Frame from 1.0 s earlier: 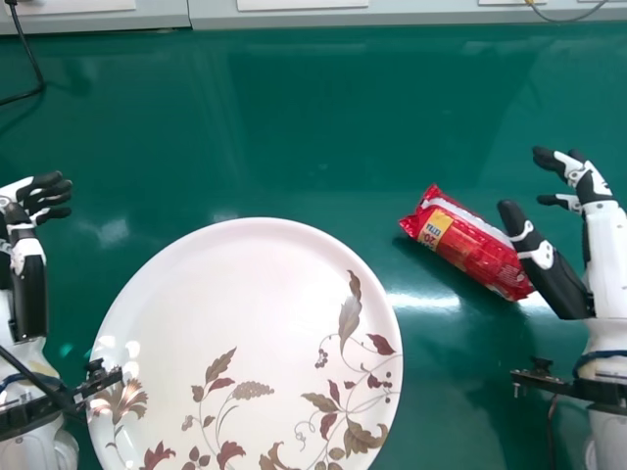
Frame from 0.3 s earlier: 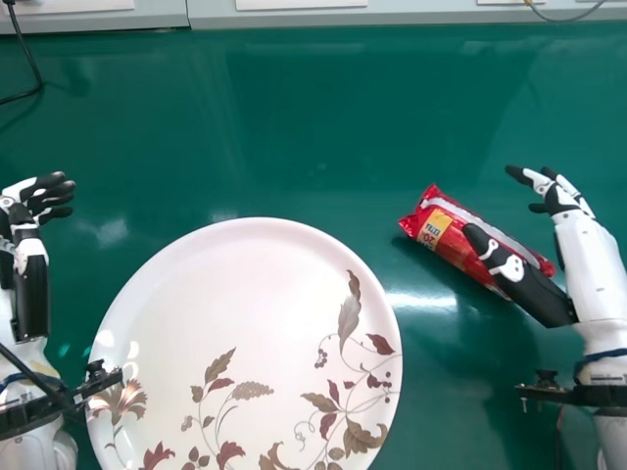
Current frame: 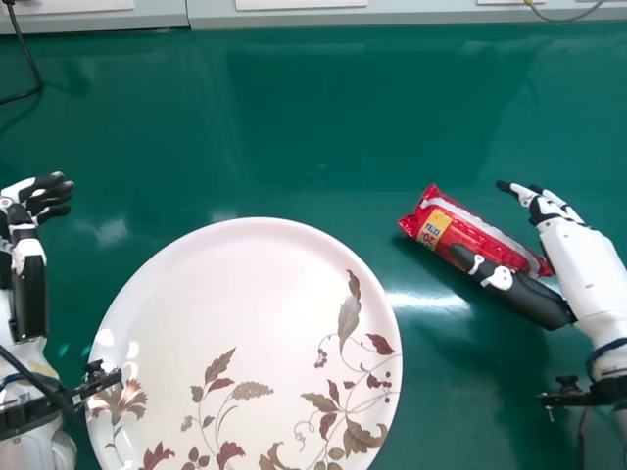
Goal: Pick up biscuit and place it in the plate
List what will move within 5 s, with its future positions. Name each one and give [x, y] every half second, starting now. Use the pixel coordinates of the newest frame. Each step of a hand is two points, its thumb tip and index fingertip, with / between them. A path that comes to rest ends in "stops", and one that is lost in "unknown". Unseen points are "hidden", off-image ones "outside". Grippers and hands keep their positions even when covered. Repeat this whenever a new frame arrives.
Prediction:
red biscuit packet: [475, 243] [475, 243] [475, 243] [469, 239] [471, 224] [466, 211] [446, 172] [390, 145] [270, 231] [218, 312] [220, 343]
right robot hand: [453, 247]/[497, 184] [454, 247]/[497, 189] [448, 253]/[489, 198] [438, 258]/[474, 203] [444, 241]/[474, 199] [443, 225]/[470, 191] [422, 192]/[456, 148] [364, 180]/[398, 111] [252, 267]/[265, 196] [207, 346]/[211, 279] [209, 373]/[206, 296]

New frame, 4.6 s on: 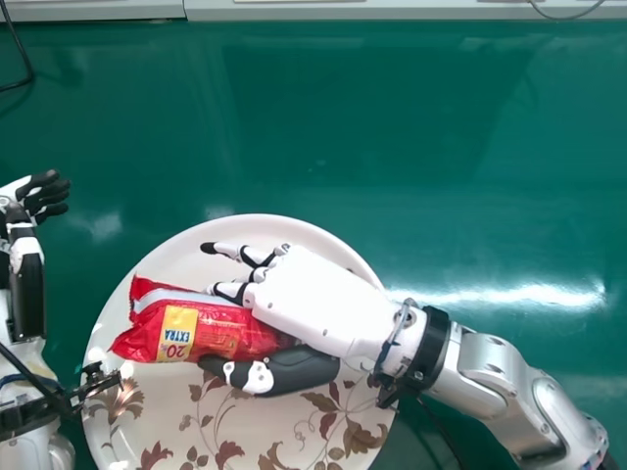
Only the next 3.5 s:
red biscuit packet: [211, 328] [222, 347] [234, 366] stops
white floral plate: [242, 377] [248, 378] [255, 380] stops
left robot hand: [14, 205]/[57, 174] [13, 204]/[56, 173] [12, 204]/[55, 172] [12, 206]/[56, 174] [13, 208]/[58, 176] [20, 213]/[64, 184] [27, 217]/[71, 191] [26, 215]/[72, 192]
right robot hand: [201, 361]/[205, 296] [212, 376]/[206, 297] [222, 390]/[207, 298] [303, 288]/[305, 215] [388, 201]/[404, 148] [461, 185]/[479, 150] [479, 185]/[497, 158] [477, 184]/[498, 157]

